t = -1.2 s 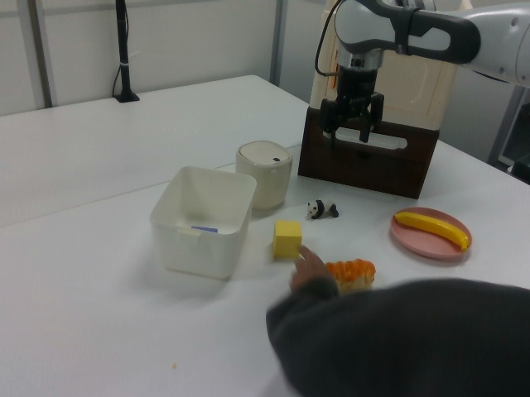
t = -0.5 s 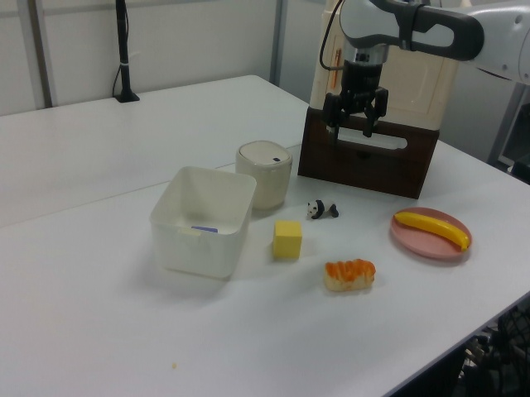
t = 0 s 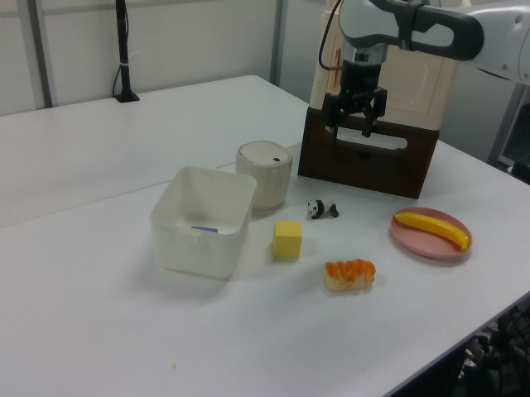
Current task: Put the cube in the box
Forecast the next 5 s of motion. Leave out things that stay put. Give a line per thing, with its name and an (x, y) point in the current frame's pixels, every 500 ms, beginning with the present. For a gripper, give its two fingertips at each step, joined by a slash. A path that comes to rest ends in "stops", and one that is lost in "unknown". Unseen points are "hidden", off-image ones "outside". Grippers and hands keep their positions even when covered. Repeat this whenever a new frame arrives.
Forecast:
yellow cube: (287, 239) (287, 239) (287, 239) (287, 239) (285, 240) (280, 244) (279, 247) (281, 248) (280, 248) (280, 249) (277, 217)
gripper: (365, 137)/(333, 143) (343, 157)/(315, 166) (318, 199)/(305, 215) (304, 224)/(302, 247) (299, 230)/(298, 251) (295, 240)/(295, 245) (297, 221)/(295, 231) (300, 209)/(294, 231) (288, 228)/(281, 252) (287, 235)/(280, 256) (290, 204)/(284, 217)

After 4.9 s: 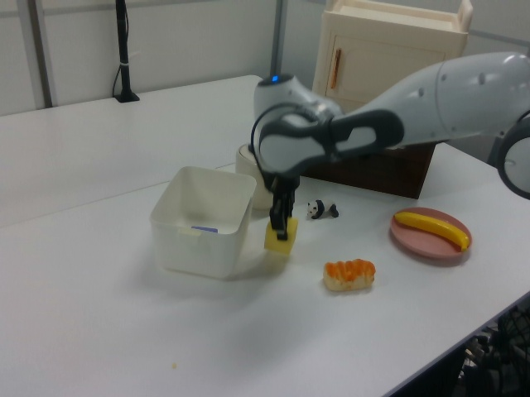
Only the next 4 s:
yellow cube: (281, 235) (268, 169) (221, 198) (198, 217) (197, 225) stops
gripper: (288, 225)/(283, 240) (278, 157)/(270, 165) (229, 179)/(216, 190) (254, 161)/(230, 175) (321, 151)/(292, 163) (335, 151)/(306, 163) (342, 140)/(311, 152) stops

